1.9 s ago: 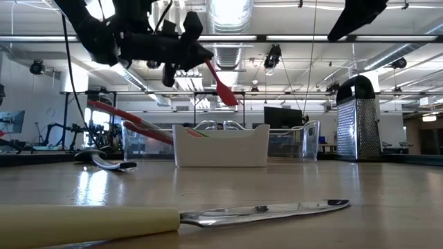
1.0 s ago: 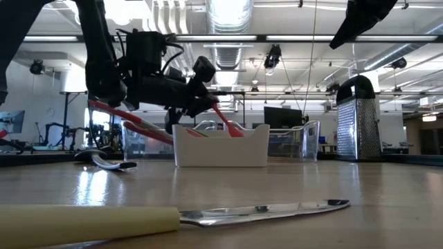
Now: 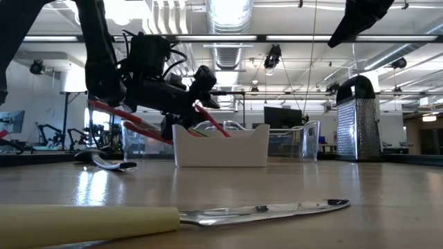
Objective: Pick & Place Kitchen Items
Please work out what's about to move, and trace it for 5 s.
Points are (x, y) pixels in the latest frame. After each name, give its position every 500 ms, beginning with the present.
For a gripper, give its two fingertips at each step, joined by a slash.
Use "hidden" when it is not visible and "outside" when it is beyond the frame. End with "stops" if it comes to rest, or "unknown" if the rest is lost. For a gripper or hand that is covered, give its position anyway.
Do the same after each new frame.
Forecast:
small red spatula: (223, 131) (223, 131) (213, 134) (204, 138) stops
black slotted spoon: (102, 160) (102, 160) (102, 160) (102, 160) (102, 160) (102, 160) (102, 160) (102, 160) (101, 162) (109, 160) (98, 150)
robot's left gripper: (212, 117)/(220, 107) (216, 112)/(223, 102) (196, 118)/(204, 118) (179, 88)/(177, 90) (144, 59)/(141, 56) (113, 87)/(106, 86) (109, 133)/(97, 135) (104, 150)/(90, 153) (97, 163)/(82, 165) (92, 164)/(87, 165) (81, 154)/(74, 154)
robot's right gripper: (330, 45)/(330, 46) (330, 45)/(330, 47) (330, 45)/(330, 47) (330, 45)/(330, 47) (330, 46)/(331, 47) (330, 46)/(331, 47) (326, 42)/(327, 44) (322, 39)/(324, 41) stops

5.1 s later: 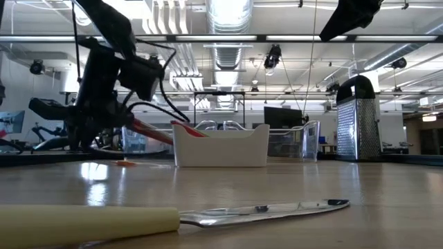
black slotted spoon: (96, 148) (115, 104) (142, 73) (190, 51) (230, 49) (261, 42) (262, 41) (284, 39) (305, 37) (304, 39) (312, 41)
robot's left gripper: (79, 150)/(73, 151) (100, 118)/(95, 118) (141, 82)/(139, 82) (192, 52)/(195, 50) (233, 49)/(237, 48) (261, 39)/(264, 37) (262, 38)/(266, 36) (259, 45)/(269, 42) (282, 23)/(288, 9) (288, 8)/outside (281, 22)/(285, 8)
robot's right gripper: (321, 38)/(322, 40) (320, 36)/(321, 39) (319, 35)/(320, 38) outside outside outside outside outside outside outside outside

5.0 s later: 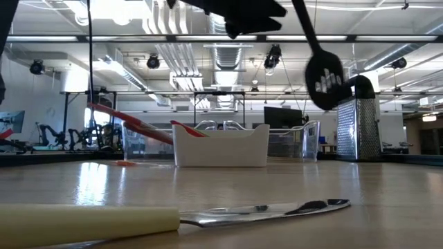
black slotted spoon: (312, 41) (357, 65) (337, 65) (326, 63) (326, 60) (327, 57) (275, 57) (210, 57) (185, 77) (180, 94) (178, 90)
red and steel tongs: (143, 126) (143, 126) (143, 126) (143, 126) (143, 126) (143, 126) (143, 126) (143, 126) (143, 126) (168, 120) (166, 125)
robot's left gripper: (281, 22)/(285, 8) (250, 33)/(250, 20) (256, 25)/(255, 9) outside outside outside outside outside (169, 29)/(170, 28) (163, 56)/(164, 55) (163, 50)/(164, 49)
robot's right gripper: outside (293, 6)/(293, 7) (271, 12)/(271, 12) (268, 8)/(268, 8) (274, 2)/(274, 2) (273, 2)/(273, 2) outside outside/(321, 5) (321, 11)/(319, 15) stops

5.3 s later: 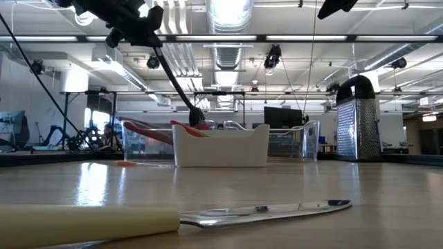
black slotted spoon: (177, 87) (182, 97) (186, 93) (183, 102) (178, 116) (165, 125) stops
robot's left gripper: (161, 49)/(162, 49) (166, 62)/(167, 61) (170, 54)/(171, 54) (169, 65)/(169, 65) (147, 87)/(147, 89) (135, 90)/(134, 92) (146, 62)/(146, 61) (137, 55)/(136, 53) (124, 88)/(123, 85) (143, 93)/(143, 91) (176, 61)/(176, 58)
robot's right gripper: (322, 14)/(320, 17) (321, 14)/(320, 17) (322, 14)/(321, 18) (322, 15)/(321, 17) (322, 14)/(321, 17) (321, 14)/(321, 17) (321, 14)/(321, 17) (321, 14)/(321, 17) (323, 17)/(322, 19) (354, 9)/(354, 9) outside

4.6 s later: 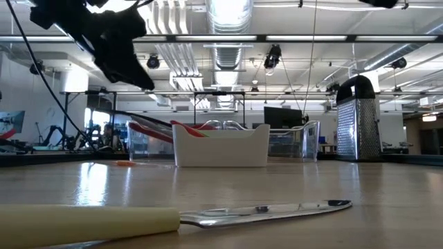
small teal spatula: hidden hidden hidden hidden hidden hidden hidden (301, 27) (245, 53) (213, 88) (212, 116)
robot's left gripper: (152, 88)/(152, 86) (178, 55)/(179, 52) (179, 54)/(179, 51) (178, 55)/(179, 53) (175, 65)/(175, 62) (175, 63)/(176, 61) (171, 51)/(171, 48) (164, 43)/(165, 41) (165, 39)/(165, 36) (163, 37)/(163, 35) (161, 41)/(161, 40)
robot's right gripper: (376, 3)/(375, 3) outside outside outside outside outside (382, 26)/(381, 26) (289, 29)/(288, 29) (243, 63)/(243, 63) (213, 96)/(213, 96) (212, 124)/(212, 125)

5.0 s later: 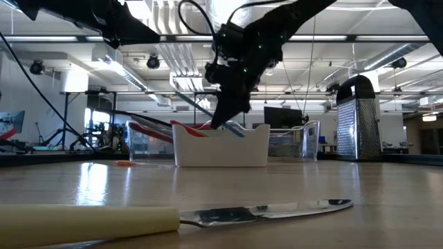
small teal spatula: (212, 116) (220, 129) (216, 140) stops
cream-handled knife: (166, 219) (166, 219) (166, 219) (166, 219) (166, 219) (166, 219) (166, 219) (166, 219) (166, 218) (170, 218) (188, 222)
robot's left gripper: (161, 41)/(161, 40) (160, 39)/(161, 38) (161, 39)/(161, 38) (161, 38)/(161, 37) (150, 39)/(148, 36) (132, 4)/outside (91, 6)/outside outside outside outside outside
robot's right gripper: (212, 124)/(212, 125) (223, 143)/(223, 143) (221, 141)/(224, 142) (227, 79)/(228, 84) (286, 14)/(283, 19) (316, 3)/(315, 6) (331, 25)/(329, 27) (338, 54)/(336, 56) (336, 52)/(334, 54) (332, 48)/(331, 50) (328, 45)/(327, 47)

